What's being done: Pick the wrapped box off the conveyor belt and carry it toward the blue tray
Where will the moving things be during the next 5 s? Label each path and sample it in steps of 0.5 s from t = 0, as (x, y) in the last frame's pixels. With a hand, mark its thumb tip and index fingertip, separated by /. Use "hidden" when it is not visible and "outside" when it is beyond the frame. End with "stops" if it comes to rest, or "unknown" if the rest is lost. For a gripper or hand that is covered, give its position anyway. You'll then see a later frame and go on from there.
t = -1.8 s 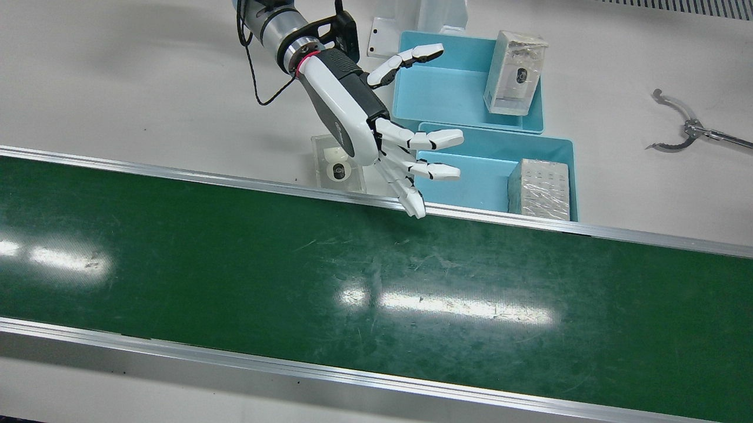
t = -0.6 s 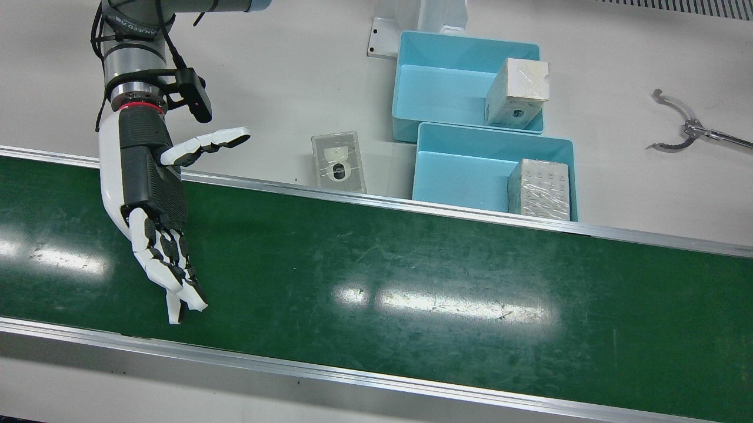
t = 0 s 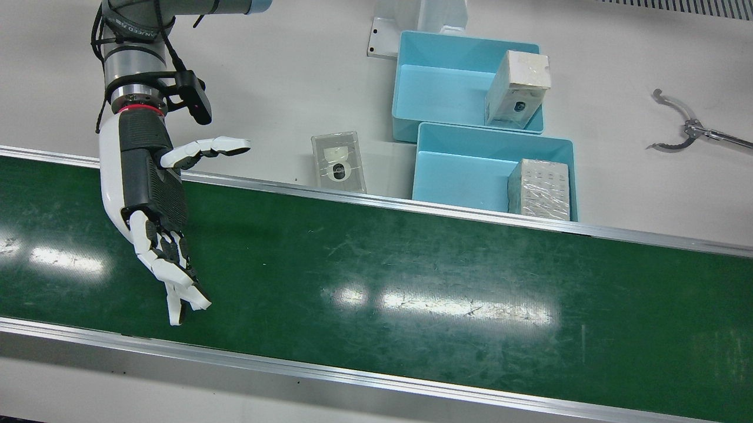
large plastic-wrapped box: hidden (747, 348) (740, 345) (728, 341) (716, 337) (704, 332) (690, 327) (664, 322) (637, 317) (610, 312) (579, 308)
white five-fingered robot hand: (249, 147)/(193, 282) (256, 150)/(204, 279) (260, 152)/(211, 277) (263, 153)/(216, 276) (265, 153)/(220, 274) (265, 151)/(225, 271) (268, 150)/(231, 267) (272, 152)/(238, 266) (276, 154)/(244, 265) (280, 156)/(250, 264) (282, 157)/(249, 271)

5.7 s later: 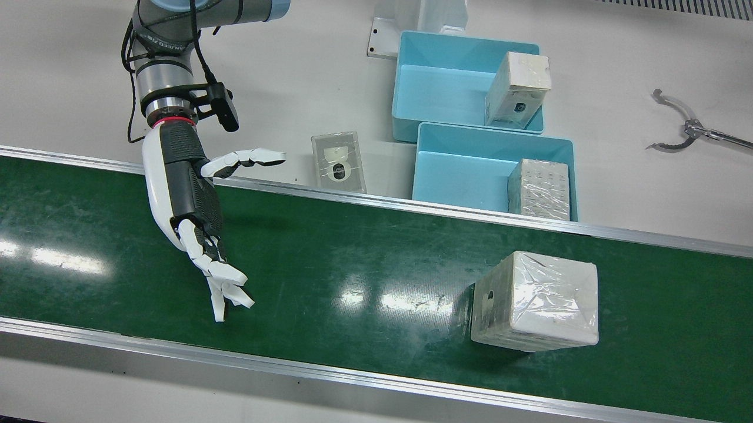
large plastic-wrapped box: (537, 302) (505, 297) (474, 292) (442, 287) (410, 282) (375, 278) (340, 273) (308, 269) (280, 267) (252, 264) (221, 261)
white five-fingered robot hand: (285, 157)/(246, 280) (294, 169)/(242, 309) (298, 175)/(251, 311) (302, 180)/(259, 312) (306, 184)/(267, 314) (309, 184)/(272, 313) (311, 184)/(277, 313) (307, 187)/(272, 315) (288, 200)/(247, 324) (270, 212)/(221, 332) (260, 219)/(208, 336)

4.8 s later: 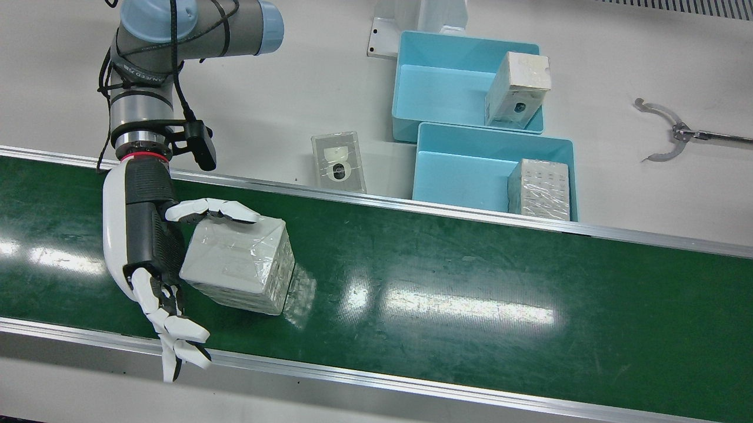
large plastic-wrapped box: (238, 263) (203, 258) (168, 253) (134, 248) (107, 240) (79, 233) (62, 234) (50, 233) (46, 229) stops
white five-fingered robot hand: (260, 219)/(208, 336) outside outside outside outside outside outside (57, 180)/(0, 262) (62, 193)/(0, 256) (67, 204)/(0, 250) (70, 204)/(0, 248)

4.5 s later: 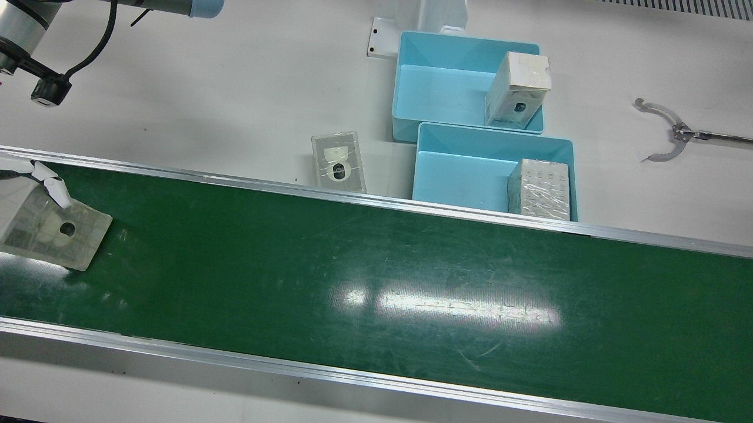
large plastic-wrapped box: (44, 224) (48, 224) (51, 223) (52, 223) (54, 217) (55, 208) (45, 201) (34, 197) (23, 195) (20, 191) (20, 188)
white five-fingered robot hand: (67, 204)/(0, 250) (70, 204)/(0, 249) (71, 203)/(0, 248) (71, 203)/(0, 248) (56, 200)/(0, 244) (36, 196)/(0, 240) (33, 191)/(0, 234) (28, 188)/(0, 232) (23, 187)/(0, 232) stops

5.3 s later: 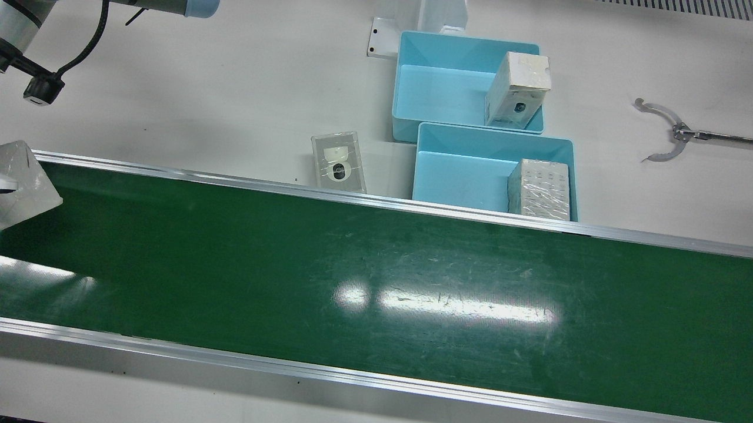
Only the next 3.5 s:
large plastic-wrapped box: (20, 186) (24, 213) (27, 235) stops
white five-fingered robot hand: (16, 186)/(0, 231) (22, 185)/(0, 246) (29, 186)/(0, 259) (40, 195)/(0, 259) (51, 203)/(0, 260) (60, 210)/(0, 261) stops

